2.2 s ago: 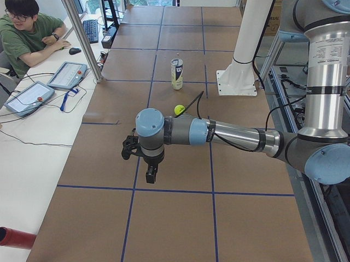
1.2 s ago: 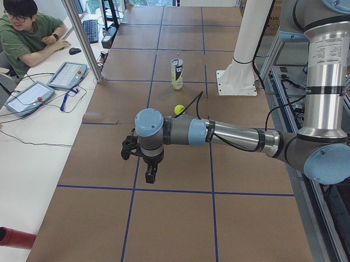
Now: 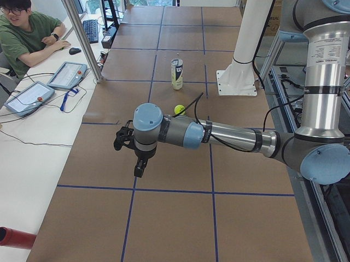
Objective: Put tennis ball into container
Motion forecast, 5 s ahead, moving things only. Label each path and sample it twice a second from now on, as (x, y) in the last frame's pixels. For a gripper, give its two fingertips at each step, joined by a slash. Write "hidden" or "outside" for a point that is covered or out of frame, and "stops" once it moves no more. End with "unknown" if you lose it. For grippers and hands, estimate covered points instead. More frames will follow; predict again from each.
robot's left gripper: (140, 174)/(148, 155) (140, 164)/(147, 146) (147, 143)/(151, 127) (155, 125)/(157, 110) (162, 109)/(162, 96) (168, 105)/(167, 94) (172, 109)/(170, 99) (176, 111)/(175, 101) (178, 116)/(176, 105) (181, 116)/(179, 105) (181, 116)/(179, 106)

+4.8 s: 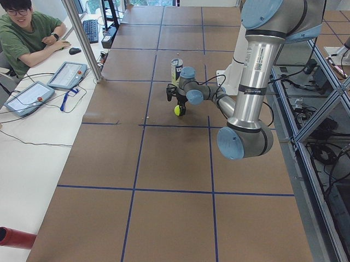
yellow tennis ball: (180, 110) (180, 110) (180, 109) (180, 99) (179, 86) (178, 75) (177, 66) (175, 58) (175, 57) (176, 62) (177, 64)
robot's left gripper: (181, 116)/(179, 105) (181, 117)/(179, 107) (181, 115)/(180, 108) (181, 109)/(180, 101) (181, 93)/(179, 85) (182, 76)/(180, 69) (179, 65)/(177, 59) (176, 61)/(174, 55) stops

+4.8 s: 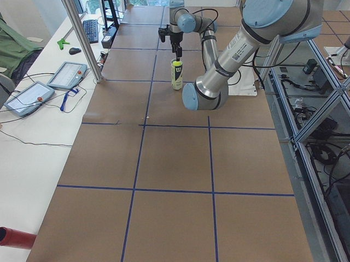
robot's left gripper: (178, 62)/(174, 54) (178, 61)/(175, 53) (171, 67)/(170, 58) (153, 84)/(156, 74) (134, 116)/(141, 104) (127, 159)/(136, 144) (143, 195)/(152, 177) (155, 198)/(160, 178) (154, 195)/(159, 175) stops

